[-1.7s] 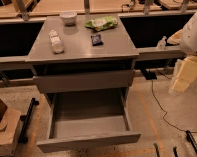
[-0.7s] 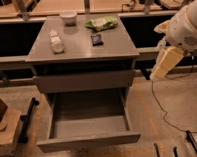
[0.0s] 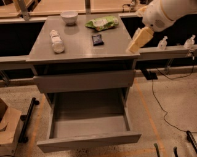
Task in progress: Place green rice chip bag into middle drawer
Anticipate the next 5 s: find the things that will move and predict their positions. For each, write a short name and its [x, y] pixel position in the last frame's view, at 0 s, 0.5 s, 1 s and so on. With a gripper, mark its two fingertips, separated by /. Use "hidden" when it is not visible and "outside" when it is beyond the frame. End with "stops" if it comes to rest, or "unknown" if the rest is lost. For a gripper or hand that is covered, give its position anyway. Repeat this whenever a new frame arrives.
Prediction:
robot gripper: [129, 53]/[130, 45] [127, 51]/[128, 44] [121, 46]/[122, 40] [115, 41]/[116, 36] [112, 36]/[113, 31] [106, 37]/[107, 32] [100, 36]/[101, 31] [96, 32]/[97, 27] [96, 30]/[96, 24] stops

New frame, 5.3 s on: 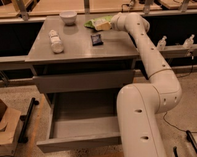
robot gripper: [96, 28]/[96, 23] [96, 30]/[96, 25] [95, 30]/[95, 25] [95, 29]/[95, 24] [93, 30]/[94, 24] [90, 30]/[93, 24] [87, 30]/[93, 24] [87, 30]/[94, 23] [91, 27]/[97, 22] [95, 25]/[99, 22] [98, 23]/[100, 21]

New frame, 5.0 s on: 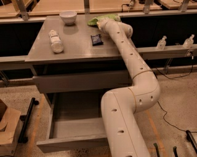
green rice chip bag: [105, 21] [107, 20] [113, 18] [116, 19] [117, 21] [118, 24] [123, 28] [122, 32] [122, 35] [123, 40] [122, 47]
robot gripper: [98, 23]/[100, 21] [102, 18]/[104, 17] [112, 12]/[114, 11] [116, 12]/[117, 11] [115, 15]/[116, 13] [116, 20]/[116, 18] [123, 20]/[123, 18] [123, 20]/[123, 18] [120, 25]/[120, 23] [118, 32]/[117, 31] [116, 43]/[115, 41]

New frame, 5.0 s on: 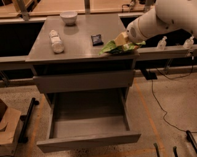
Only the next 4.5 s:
green rice chip bag: [122, 47] [113, 64] [98, 88] [107, 90] [101, 97] [98, 100] [98, 105] [99, 112] [101, 117] [97, 123]
robot gripper: [116, 43]/[115, 41] [111, 61]/[111, 59] [109, 77]/[109, 75] [107, 83]/[106, 81] [104, 87]/[103, 85] [100, 92]/[100, 91] [98, 98]/[98, 97] [99, 104]/[100, 103] [101, 109]/[102, 107] [98, 109]/[100, 106]

